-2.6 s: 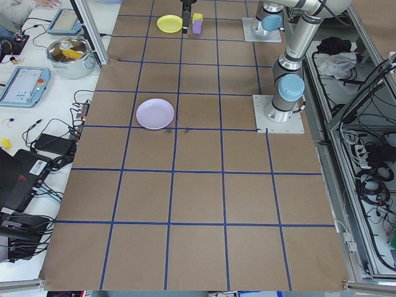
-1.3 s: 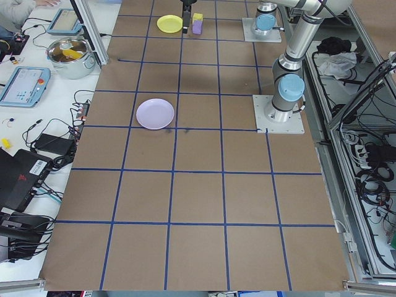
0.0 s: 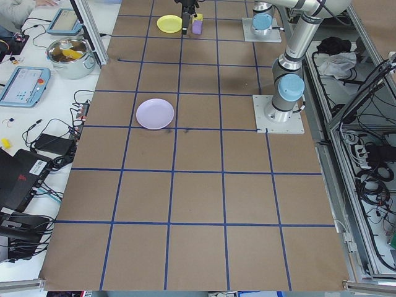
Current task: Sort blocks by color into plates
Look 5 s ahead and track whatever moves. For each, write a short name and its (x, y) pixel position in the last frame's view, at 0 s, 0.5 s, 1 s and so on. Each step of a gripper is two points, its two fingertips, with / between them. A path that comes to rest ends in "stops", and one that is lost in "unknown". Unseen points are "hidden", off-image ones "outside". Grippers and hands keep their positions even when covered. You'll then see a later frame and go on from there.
yellow block: (197, 19) (197, 19) (196, 17) (193, 13) (190, 8) (181, 10) (171, 14) (168, 18) (166, 22) stops
robot's right gripper: (197, 18)/(199, 9) (197, 20)/(199, 11) (199, 19)/(199, 18) (198, 17)/(198, 17) (189, 4)/(189, 4) (177, 3)/(177, 3) (170, 16)/(171, 8) (171, 15)/(173, 6) (184, 16)/(187, 8) (195, 27)/(198, 19) (198, 27)/(200, 19)

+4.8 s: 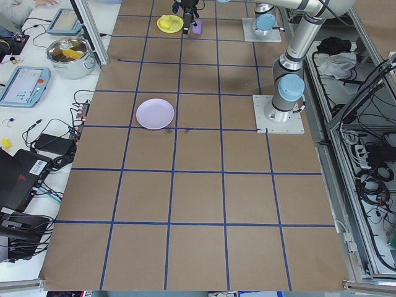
purple block: (197, 27) (197, 27) (196, 27) (193, 24) (191, 28) (191, 46) (192, 63) (189, 66) stops
robot's left gripper: (185, 34)/(186, 21) (185, 34)/(186, 21) (182, 38)/(183, 26) (180, 40)/(181, 28) (179, 41)/(180, 29) (179, 41)/(180, 28) (179, 45)/(179, 32) (176, 52)/(176, 39) (175, 55)/(175, 42) (173, 52)/(175, 39) (176, 50)/(178, 38)
robot's right gripper: (196, 26)/(199, 18) (199, 28)/(201, 21) (200, 26)/(200, 26) (197, 23)/(197, 23) (192, 26)/(192, 26) (191, 47)/(191, 47) (190, 65)/(198, 57) (188, 60)/(197, 53) (181, 35)/(188, 29) (182, 11)/(185, 3) outside

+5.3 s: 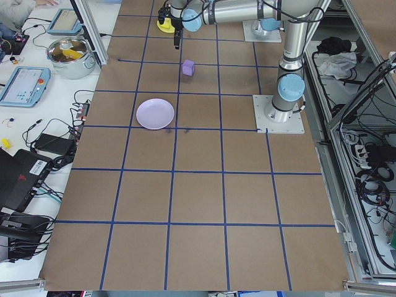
purple block: (188, 67) (188, 67) (188, 67) (188, 67) (188, 67) (186, 67) (185, 67) (181, 72) (172, 86) (166, 96) (161, 103)
robot's left gripper: (180, 49)/(182, 38) (189, 58)/(190, 47) (186, 67)/(188, 56) (185, 68)/(187, 57) (188, 70)/(189, 59) (189, 67)/(190, 66) (188, 66)/(188, 66) (179, 66)/(179, 66) (171, 79)/(171, 79) (162, 102)/(162, 102) (154, 110)/(154, 106)

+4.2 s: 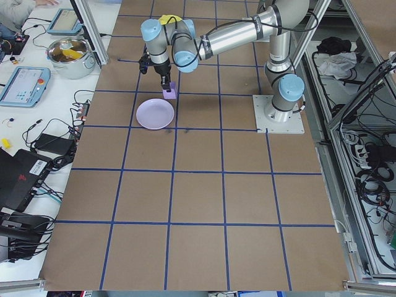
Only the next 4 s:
purple block: (170, 91) (164, 99) (159, 106) (156, 112) (156, 114) stops
robot's left gripper: (169, 88)/(169, 88) (157, 106)/(157, 106) (153, 113)/(154, 104) (153, 115)/(154, 102) (152, 114)/(153, 101) (151, 99)/(152, 87) (156, 74)/(157, 62) (166, 55)/(166, 43) (174, 58)/(174, 46)

